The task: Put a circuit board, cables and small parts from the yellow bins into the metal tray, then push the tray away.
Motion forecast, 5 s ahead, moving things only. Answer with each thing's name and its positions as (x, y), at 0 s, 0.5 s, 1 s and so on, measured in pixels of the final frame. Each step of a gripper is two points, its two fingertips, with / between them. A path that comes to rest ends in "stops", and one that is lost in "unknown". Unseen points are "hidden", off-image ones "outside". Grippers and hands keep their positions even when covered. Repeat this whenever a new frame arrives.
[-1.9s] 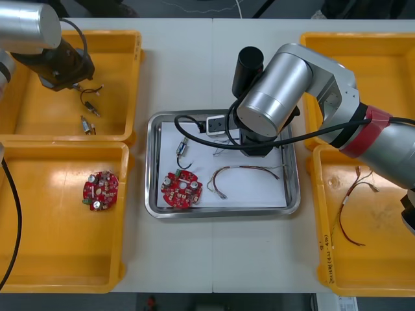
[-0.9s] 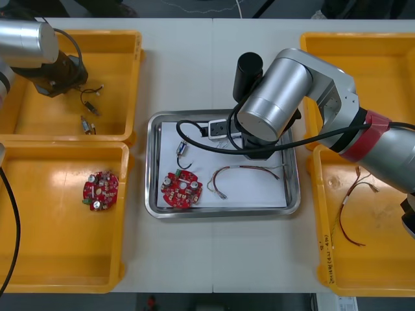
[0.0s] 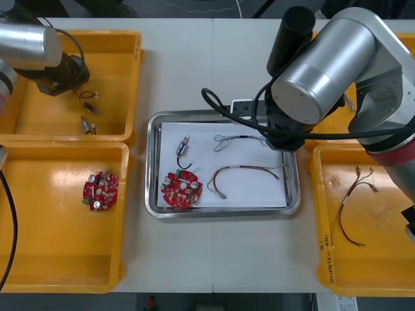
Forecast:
small silver motor with wire: (73, 87) (73, 88) (71, 87) (85, 84) (98, 81) (118, 83) (157, 107) (175, 126) (190, 143) (193, 152) (196, 153)
robot's left gripper: (80, 85)/(75, 87) (82, 86)/(77, 88) (74, 83)/(69, 85) (72, 73)/(66, 75) (89, 68)/(82, 69) (127, 76)/(121, 76) (170, 101)/(164, 99) (198, 122)/(193, 120) (201, 136)/(195, 135) (204, 150)/(199, 149) (211, 153)/(193, 147)
robot's right gripper: (275, 142)/(277, 121) (299, 116)/(306, 92) (344, 118)/(358, 98) (381, 146)/(404, 134) (395, 171)/outside (402, 185)/outside (402, 191)/outside stops

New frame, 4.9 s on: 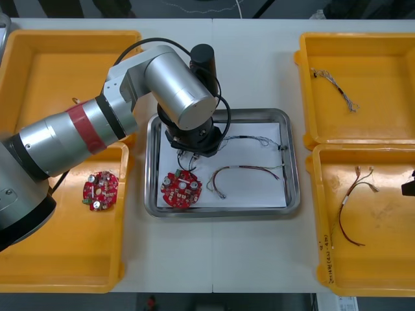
robot's left gripper: (209, 153)/(194, 148) (211, 152)/(193, 147) (207, 134)/(187, 131) (196, 114)/(174, 112) (156, 102)/(132, 101) (117, 106)/(94, 107) (94, 120)/(71, 121) (66, 140)/(41, 143) (43, 164)/(16, 168) (34, 176)/(7, 177) (36, 175)/(10, 176)
robot's right gripper: (403, 191)/outside (403, 191)/outside (402, 191)/outside (391, 188)/outside (344, 189)/(364, 178) (296, 196)/(311, 177) (251, 205)/(262, 182) (230, 215)/(232, 191) (227, 229)/(226, 205) (225, 228)/(225, 206) (223, 228)/(222, 206)

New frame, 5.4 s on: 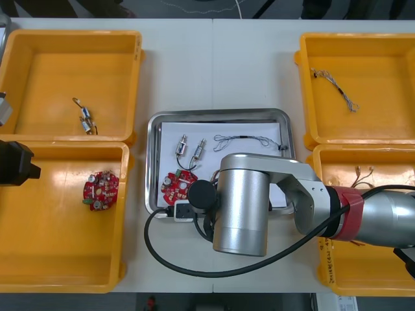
metal tray: (222, 163) (222, 163) (222, 162) (219, 150) (219, 126) (221, 107) (223, 92) (220, 80) (218, 71) (217, 62) (219, 61)
grey cable bundle: (250, 141) (250, 141) (250, 140) (248, 130) (248, 109) (248, 92) (250, 78) (247, 68) (246, 60) (244, 51) (245, 49)
small silver motor with wire: (198, 153) (198, 153) (199, 151) (197, 140) (198, 117) (199, 100) (202, 85) (199, 75) (198, 65) (197, 56) (198, 56)
small silver motor with wire: (182, 149) (182, 149) (182, 148) (180, 137) (182, 114) (182, 98) (186, 83) (183, 71) (183, 62) (182, 53) (183, 52)
red circuit board: (182, 189) (182, 189) (182, 187) (180, 174) (180, 149) (182, 131) (184, 113) (182, 101) (182, 92) (182, 84) (183, 83)
red and black cable: (241, 177) (241, 177) (241, 176) (239, 164) hidden hidden hidden hidden hidden (237, 75) (238, 74)
robot's right gripper: (223, 225)/(223, 203) (221, 224)/(221, 203) (221, 215)/(221, 208) (218, 201)/(218, 195) (218, 174)/(218, 168) (220, 153)/(220, 148) (221, 134)/(221, 129) (217, 122)/(217, 117) (216, 109)/(216, 105) (216, 101)/(216, 97) (217, 104)/(217, 89)

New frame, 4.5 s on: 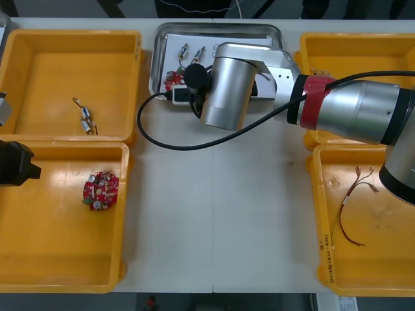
robot's right gripper: (216, 101)/(216, 97) (217, 104)/(217, 89) (218, 111)/(219, 91) (223, 126)/(229, 105) (250, 124)/(262, 103) (288, 126)/(305, 110) (341, 145)/(363, 136) (386, 169)/(411, 164) (414, 180)/outside outside outside

